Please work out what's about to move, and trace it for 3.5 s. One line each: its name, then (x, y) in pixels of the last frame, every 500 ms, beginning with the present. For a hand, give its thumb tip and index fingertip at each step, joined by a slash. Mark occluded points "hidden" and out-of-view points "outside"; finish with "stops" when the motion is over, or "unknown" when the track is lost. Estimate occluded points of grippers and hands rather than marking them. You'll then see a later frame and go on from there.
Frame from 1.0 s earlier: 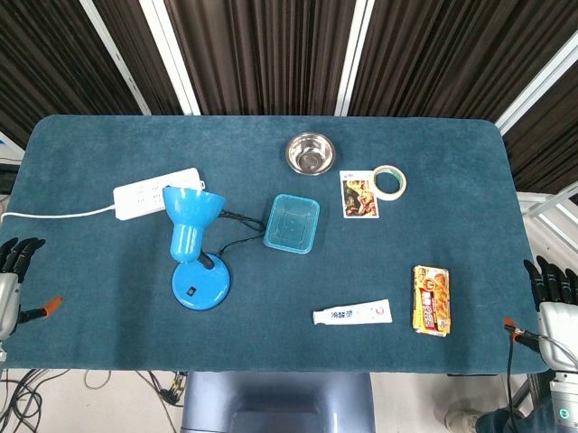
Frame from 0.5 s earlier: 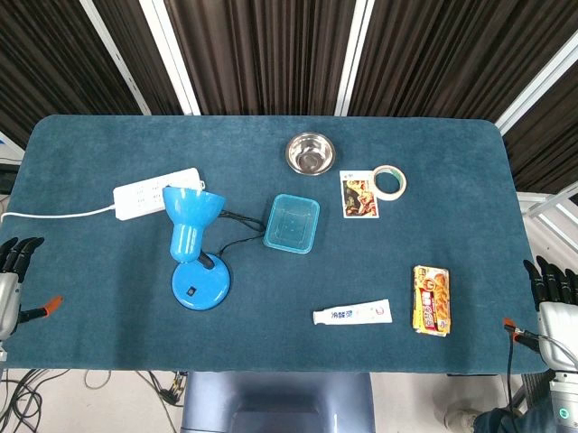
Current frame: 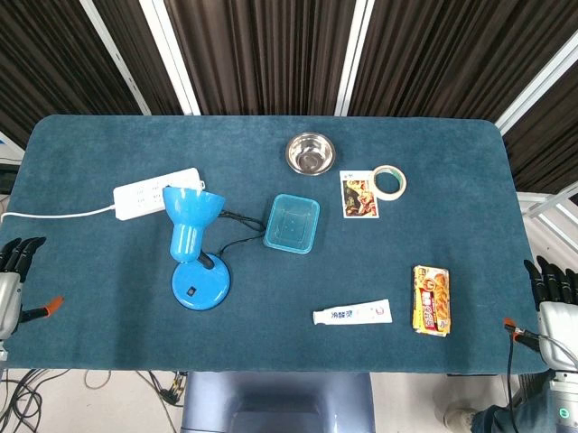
left robot hand: (62, 299)/(45, 238) (104, 301)/(112, 259) (137, 312)/(157, 281) (158, 318)/(180, 290) (167, 318)/(191, 290) (171, 318)/(193, 290) (170, 313)/(190, 286) (105, 297)/(105, 246)

